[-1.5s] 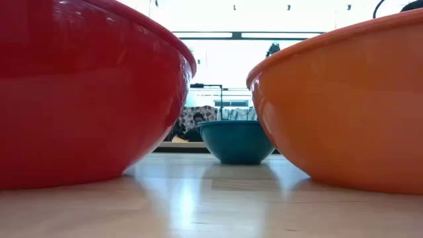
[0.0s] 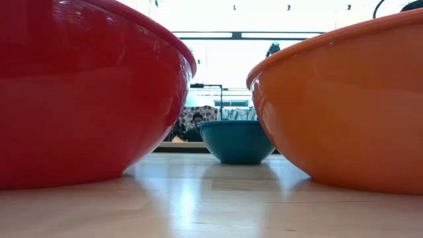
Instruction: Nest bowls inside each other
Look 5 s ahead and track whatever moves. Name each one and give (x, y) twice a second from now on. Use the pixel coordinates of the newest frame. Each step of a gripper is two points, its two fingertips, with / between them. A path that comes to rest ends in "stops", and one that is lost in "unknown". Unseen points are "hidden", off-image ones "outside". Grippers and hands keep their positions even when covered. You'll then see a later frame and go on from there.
robot's left gripper: (119, 94)/(122, 91) (120, 68)/(123, 61) (116, 47)/(115, 33) (117, 46)/(113, 30) (116, 29)/(112, 12) (127, 28)/(127, 10) (130, 26)/(133, 10) (131, 29)/(135, 13) (131, 29)/(134, 14) (129, 32)/(132, 17) (129, 32)/(132, 17)
robot's right gripper: (328, 79)/(330, 88) (328, 79)/(330, 88) (326, 43)/(325, 54) outside (334, 1)/(327, 16) (299, 12)/(297, 26) (320, 51)/(312, 61) (320, 92)/(306, 98) (318, 112)/(305, 116) (312, 120)/(309, 121) (314, 115)/(312, 117)

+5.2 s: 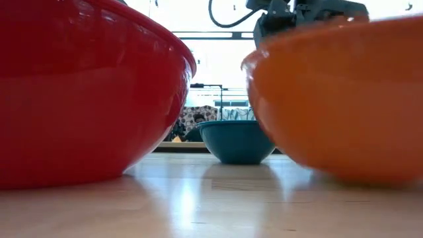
large red bowl: (79, 91) (79, 91) (79, 91) (79, 91) (86, 90) (89, 90) stops
orange bowl: (349, 99) (245, 55) (140, 12) hidden hidden hidden hidden hidden hidden hidden hidden
robot's left gripper: (129, 32)/(132, 17) (129, 30)/(131, 15) outside outside outside outside outside outside outside outside outside
robot's right gripper: (305, 100)/(303, 102) (246, 24)/(246, 28) (157, 17)/(159, 20) (121, 56)/(123, 60) (132, 88)/(134, 90) (129, 85)/(133, 89) (165, 59)/(168, 65) (259, 69)/(259, 73) (334, 108)/(333, 107) (364, 136)/(362, 135) (364, 138)/(364, 138)

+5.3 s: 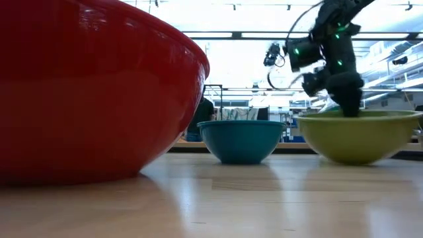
large red bowl: (89, 90) (89, 90) (89, 90) (89, 90) (89, 90) (89, 90) (94, 89) (94, 89) (94, 89) (94, 89) (91, 75)
yellow-green bowl: (358, 136) (312, 69) (211, 12) (109, 30) hidden hidden hidden hidden hidden hidden hidden
robot's left gripper: outside outside outside outside outside outside (114, 11)/outside (124, 57)/(123, 41) (153, 86)/(156, 72) (130, 71)/(122, 46) (112, 129)/(95, 118)
robot's right gripper: (352, 126)/(352, 126) (315, 72)/(315, 73) (220, 39)/(221, 41) (130, 50)/(132, 53) (129, 90)/(131, 92) (134, 94)/(139, 100) (146, 62)/(156, 78) (200, 70)/(207, 78) (230, 75)/(234, 79) (273, 104)/(278, 108) (267, 100)/(272, 104)

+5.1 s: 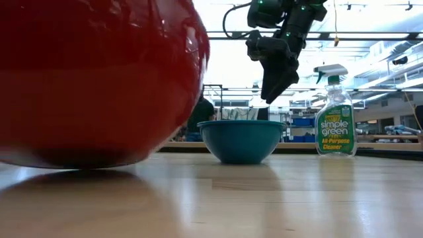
large red bowl: (91, 71) (96, 87) stops
teal bowl: (241, 141) (241, 141) (241, 141) (241, 141) (241, 141) (233, 139) (210, 100) (180, 38) hidden hidden hidden
robot's left gripper: (108, 146)/(90, 139) (120, 123)/(105, 110) (145, 73)/(130, 47) (186, 91)/(196, 77) (197, 126)/(213, 112) (196, 148)/(212, 138) (194, 149)/(195, 149) (198, 86)/(198, 85) (117, 37)/(117, 37) (95, 99)/(95, 99) (100, 123)/(102, 120)
robot's right gripper: (264, 99)/(268, 103) (261, 98)/(266, 103) (260, 97)/(265, 102) (271, 115)/(279, 119) (275, 121)/(285, 126) (274, 119)/(284, 124) (286, 101)/(295, 107) (307, 82)/(312, 90) (343, 83)/(344, 92) (334, 81)/(335, 92) (336, 79)/(337, 91)

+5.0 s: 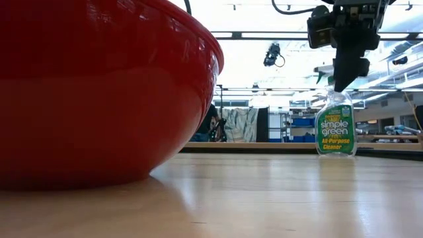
small pink bowl: hidden hidden hidden hidden hidden hidden hidden hidden (382, 72) (266, 24) (184, 17)
robot's left gripper: (100, 123)/(102, 120) (102, 98)/(109, 81) (116, 64)/(121, 43) (132, 49)/(139, 30) (132, 49)/(139, 29) (132, 49)/(139, 29) (131, 47)/(135, 25) (134, 53)/(138, 32) (135, 53)/(140, 32) (132, 44)/(136, 23) (122, 20)/outside
robot's right gripper: (336, 79)/(337, 91) (336, 80)/(337, 91) (345, 81)/(342, 92) (414, 102)/(392, 113) outside outside outside outside (378, 78)/(375, 81) (244, 38)/(243, 41) (145, 33)/(147, 38)

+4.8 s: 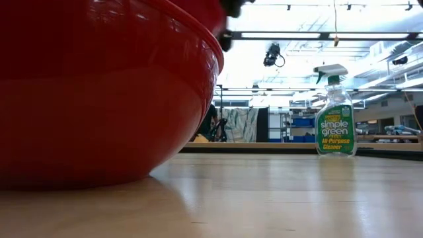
robot's left gripper: (128, 24)/(129, 1) (119, 18)/(116, 0) (115, 21)/(112, 3) (115, 20)/(114, 1) (116, 9)/outside (99, 34)/(94, 11) (98, 40)/(96, 18) (101, 60)/(101, 44) (109, 75)/(109, 61) (110, 87)/(112, 77) (111, 86)/(111, 87)
robot's right gripper: (181, 32)/(182, 37) (113, 52)/(115, 56) (117, 84)/(119, 87) (123, 90)/(128, 99) (156, 48)/(160, 60) (211, 42)/(216, 53) (264, 29)/(267, 43) (305, 43)/(306, 56) (316, 61)/(316, 73) (316, 76)/(317, 84) (319, 89)/(319, 90)

